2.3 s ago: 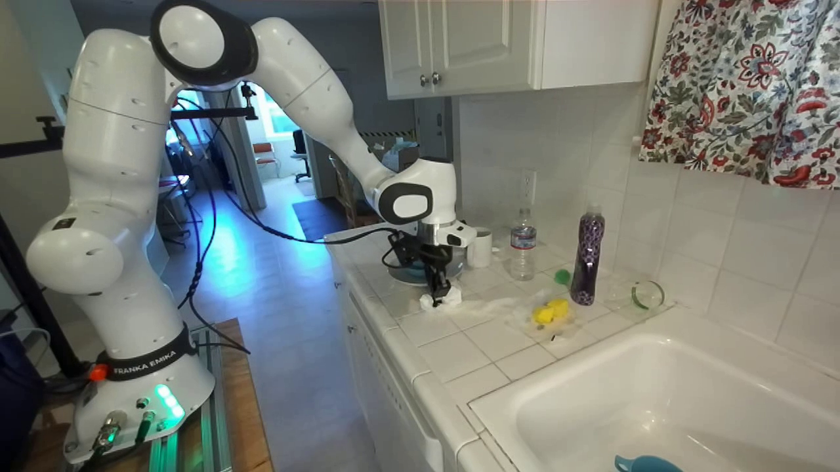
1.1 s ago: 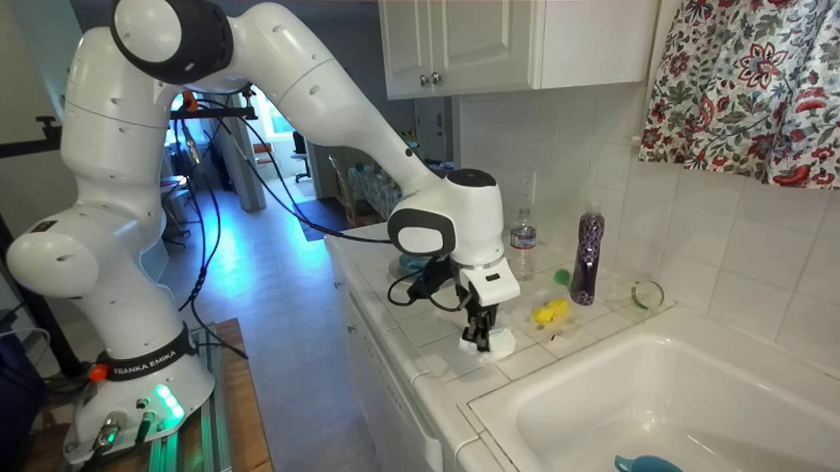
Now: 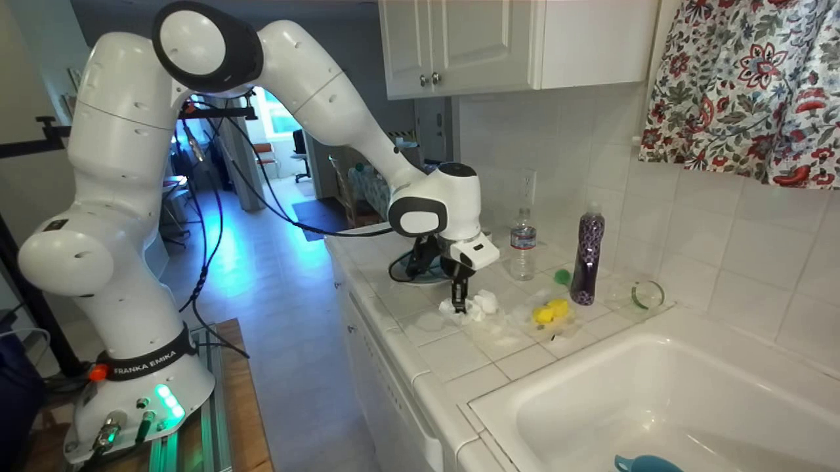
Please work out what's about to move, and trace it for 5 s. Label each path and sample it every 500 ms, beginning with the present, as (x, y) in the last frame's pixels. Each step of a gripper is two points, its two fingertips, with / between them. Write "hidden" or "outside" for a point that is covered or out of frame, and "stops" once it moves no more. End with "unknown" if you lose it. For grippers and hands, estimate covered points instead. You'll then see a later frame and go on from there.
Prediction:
white paper towel: (469, 307) (455, 294) (454, 294) (453, 298) (452, 300) (452, 300) (453, 299) (456, 298) (468, 301) (489, 306) (494, 308)
gripper: (462, 314)/(462, 313) (448, 299)/(448, 298) (449, 302)/(448, 296) (452, 307)/(450, 288) (460, 296)/(457, 278) (461, 299)/(458, 279) (468, 301)/(466, 288) (471, 299)/(470, 298) (483, 301)/(483, 300) (514, 311)/(515, 310) (514, 312)/(514, 311)

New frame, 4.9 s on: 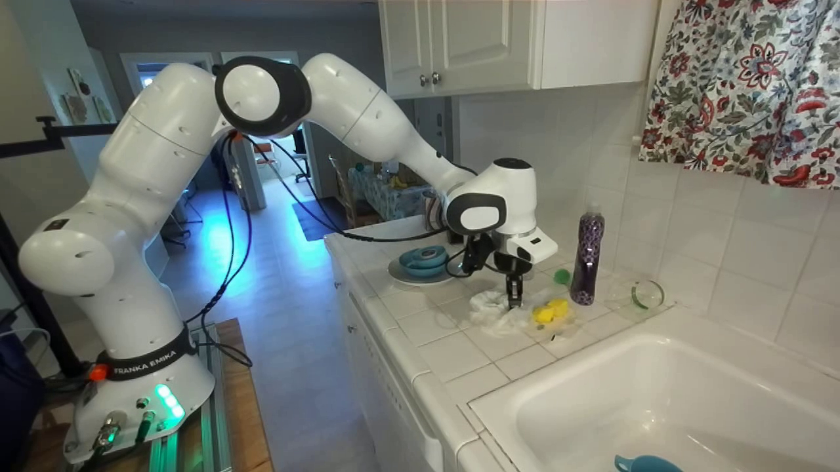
white paper towel: (497, 308) (472, 304) (446, 306) (442, 326) (457, 343) (461, 357) (454, 330) (446, 304) (437, 308) (432, 321) (439, 347)
gripper: (516, 312)/(516, 312) (486, 306)/(486, 306) (456, 310)/(456, 309) (460, 332)/(460, 332) (474, 357)/(475, 356) (477, 372)/(478, 371) (468, 331)/(469, 330) (455, 309)/(455, 308) (449, 308)/(449, 307) (439, 328)/(439, 328) (452, 365)/(452, 364)

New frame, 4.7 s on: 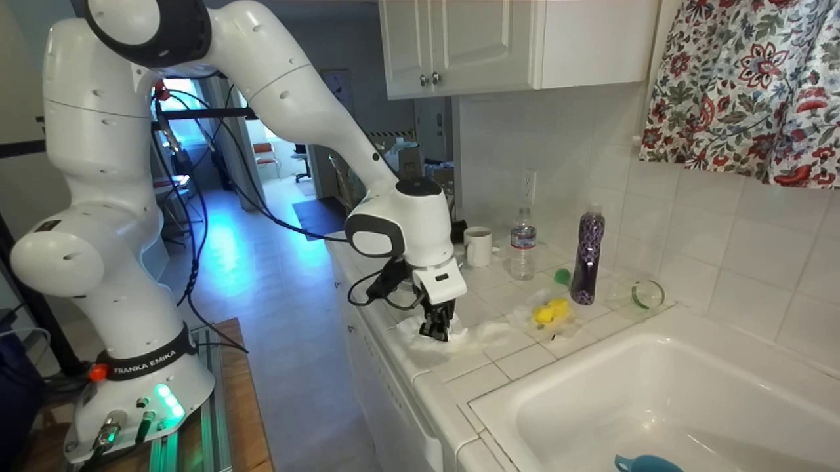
white paper towel: (432, 332) (446, 361) (462, 370) (488, 356) (492, 335) (476, 310) (467, 299) (465, 295) (466, 290) (477, 281) (488, 273)
gripper: (445, 343)/(445, 342) (456, 381)/(457, 380) (477, 385)/(478, 384) (511, 368)/(512, 368) (510, 343)/(511, 342) (491, 312)/(491, 312) (476, 300)/(477, 300) (475, 299)/(475, 298) (486, 292)/(486, 291) (498, 283)/(498, 282) (504, 275)/(504, 275)

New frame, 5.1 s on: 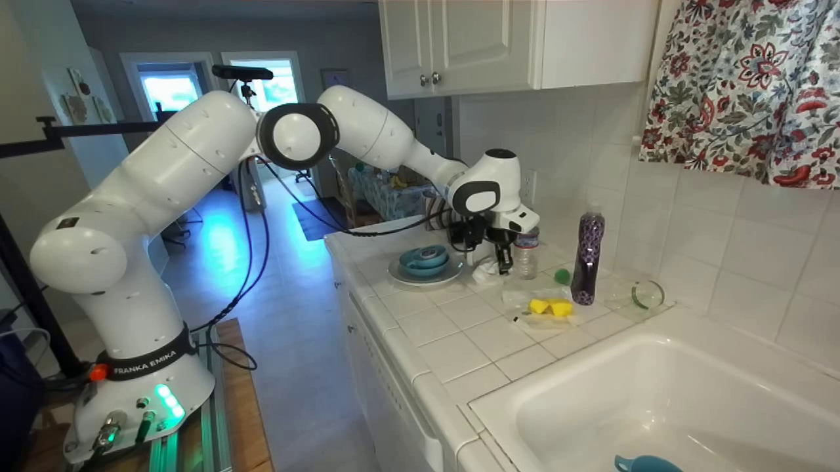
white paper towel: (490, 271) (480, 276) (471, 280) (455, 295) (448, 310) (458, 329) (469, 348) (481, 367) stops
gripper: (504, 275)/(504, 275) (503, 276)/(503, 276) (490, 283)/(490, 282) (474, 297)/(475, 296) (464, 313)/(464, 312) (470, 335)/(471, 334) (477, 356)/(478, 355) (484, 384)/(492, 377) (477, 379)/(504, 355) (436, 345)/(462, 314) (405, 309)/(422, 289)

